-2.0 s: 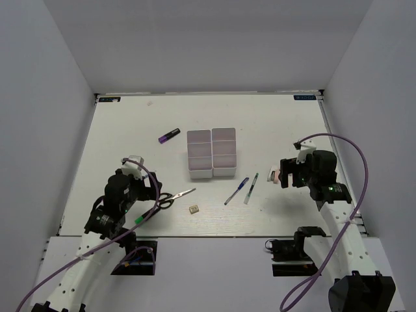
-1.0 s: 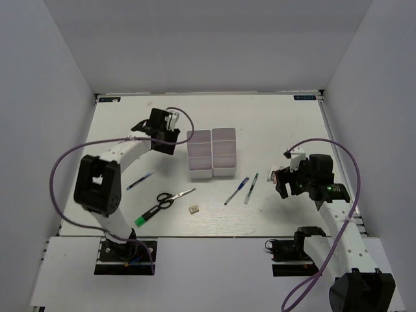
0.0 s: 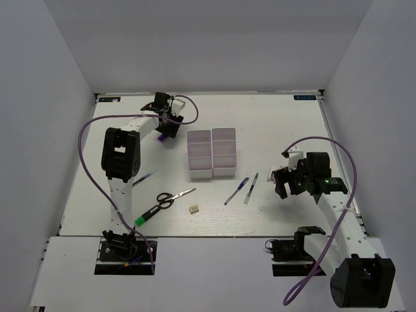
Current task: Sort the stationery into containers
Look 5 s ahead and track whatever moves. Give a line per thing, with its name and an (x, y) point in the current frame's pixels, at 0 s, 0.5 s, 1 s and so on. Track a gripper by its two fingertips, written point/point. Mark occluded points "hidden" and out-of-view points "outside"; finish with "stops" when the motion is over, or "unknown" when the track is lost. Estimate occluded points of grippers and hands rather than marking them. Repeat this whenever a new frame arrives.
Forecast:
purple-capped black highlighter: (169, 136) (169, 134) (163, 127) (192, 122) (199, 121) (203, 127) (202, 130) (198, 135) (194, 140) stops
robot's left gripper: (165, 132)/(175, 137) (166, 134)/(171, 137) (162, 122)/(167, 123) (189, 122)/(193, 125) (198, 121)/(201, 124) (202, 129)/(204, 132) (200, 130)/(204, 134) (201, 131)/(201, 131) (161, 193)/(174, 197) (144, 210)/(158, 215) (150, 212)/(157, 215)

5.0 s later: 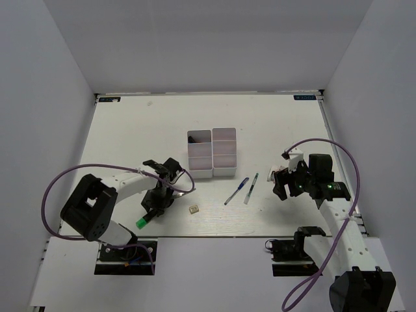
green-capped black highlighter: (148, 217) (153, 216) (190, 158) (202, 128) (202, 132) (201, 135) (197, 140) stops
small pink and white stapler: (274, 175) (274, 175) (274, 175) (274, 175) (274, 175) (274, 175) (274, 175) (274, 175) (272, 173) (265, 155) (227, 127)
robot's left gripper: (149, 211)/(158, 215) (153, 209)/(159, 211) (191, 149)/(196, 152) (203, 114)/(208, 116) (201, 121)/(207, 123) (197, 123)/(207, 126) (176, 131)/(187, 133) (127, 181)/(149, 179) (126, 190)/(147, 187) (127, 192)/(149, 190) (127, 193)/(148, 191)
robot's right gripper: (274, 190)/(290, 182) (274, 190)/(290, 181) (274, 190)/(290, 181) (274, 190)/(290, 182) (274, 190)/(290, 182) (273, 191)/(290, 182) (283, 186)/(287, 184) (270, 175)/(284, 176) (267, 174)/(276, 176) (261, 154)/(266, 153) (229, 134)/(231, 129)

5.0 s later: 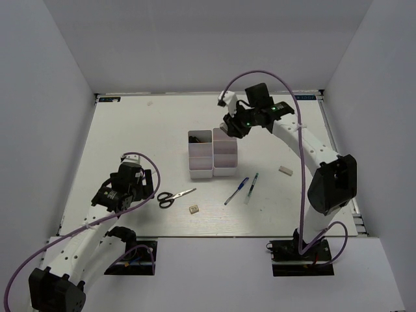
small pink and white stapler: (227, 127) (226, 129) hidden hidden hidden hidden (229, 139) stops
blue pen with clear cap: (141, 180) (141, 180) (141, 180) (141, 180) (141, 180) (141, 180) (141, 180) (141, 180) (142, 181) (145, 176) (157, 163)
robot's left gripper: (127, 193)/(148, 191) (127, 193)/(149, 191) (127, 193)/(149, 191) (128, 193)/(149, 191) (128, 193)/(150, 191) (135, 193)/(143, 192) (132, 194)/(149, 189) (138, 173)/(149, 175) (142, 177)/(148, 179) (143, 177)/(144, 177) (160, 157)/(161, 157)
robot's right gripper: (229, 134)/(231, 129) (234, 128)/(234, 121) (228, 136)/(226, 129) (228, 136)/(227, 130) (229, 137)/(227, 126) (228, 130)/(228, 130) (267, 176)/(278, 167) (269, 178)/(281, 173) (272, 176)/(283, 173) (272, 174)/(284, 171) (274, 176)/(281, 174)

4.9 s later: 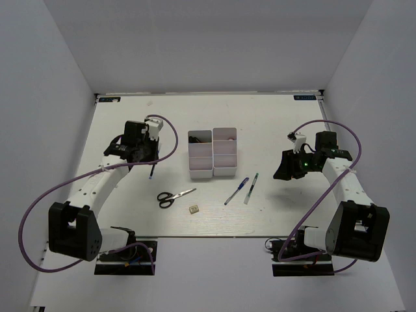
blue pen with clear cap: (155, 162) (165, 163) (184, 153) (201, 141) (209, 140) (206, 146) stops
green pen with clear cap: (251, 189) (251, 189) (251, 189) (251, 189) (251, 189) (251, 189) (251, 189) (251, 189) (253, 189) (256, 183) (254, 162)
robot's left gripper: (156, 158)/(157, 158) (169, 159)/(170, 159) (184, 152)/(185, 152) (208, 134)/(209, 134) (208, 139)/(209, 140) (205, 140)/(209, 143) (182, 165)/(192, 174) (161, 191)/(172, 198) (158, 193)/(169, 199) stops
robot's right gripper: (274, 176)/(281, 174) (274, 176)/(281, 174) (273, 178)/(281, 176) (273, 179)/(281, 178) (272, 180)/(281, 178) (272, 181)/(280, 179) (257, 186)/(265, 185) (251, 176)/(259, 176) (257, 177)/(261, 177) (258, 177)/(258, 177) (250, 146)/(250, 146)

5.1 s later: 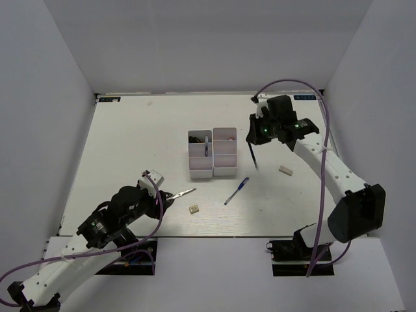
green pen with clear cap: (253, 155) (216, 138) (197, 139) (192, 143) (194, 154) (194, 155) (194, 155) (194, 155) (194, 155) (194, 155) hidden
blue-capped ballpoint pen: (237, 191) (237, 191) (237, 191) (237, 191) (237, 191) (237, 191) hidden hidden hidden hidden (239, 135)
robot's left gripper: (159, 194)/(170, 202) (159, 194)/(170, 201) (158, 194)/(169, 200) (157, 193)/(168, 200) (161, 195)/(167, 199) (192, 195)/(200, 204) (223, 184)/(232, 196) (231, 184)/(239, 194) (236, 188)/(240, 192) (240, 195)/(241, 196) (242, 149)/(242, 149)
robot's right gripper: (247, 139)/(247, 139) (205, 117)/(206, 117) (184, 126)/(184, 126) (179, 131)/(179, 131) (184, 140)/(184, 137) (230, 122)/(237, 116) (279, 169)/(279, 169) (281, 173)/(282, 173) (285, 171)/(285, 171) (283, 168)/(290, 170) (281, 172)/(281, 172)

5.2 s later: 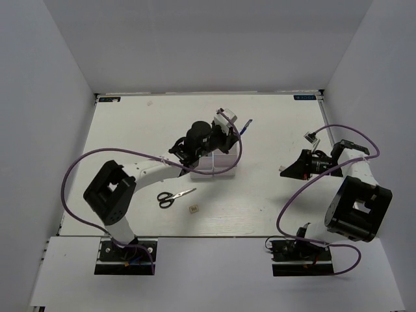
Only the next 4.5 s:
blue-capped ballpoint pen: (239, 135) (233, 131) (227, 165) (215, 206) (211, 221) stops
robot's left gripper: (239, 136)/(239, 136) (234, 132)/(234, 132) (231, 136)/(236, 141) (233, 136)/(239, 142) (236, 160)/(237, 161) (199, 204)/(214, 201) (200, 213)/(209, 207) (205, 213)/(209, 210) (206, 214)/(208, 213) (205, 211)/(207, 210)
robot's right gripper: (280, 173)/(280, 173) (280, 174)/(283, 172) (287, 172)/(294, 168) (292, 175)/(299, 170) (290, 177)/(302, 169) (285, 169)/(299, 159) (283, 171)/(296, 163) (283, 171)/(296, 164) stops

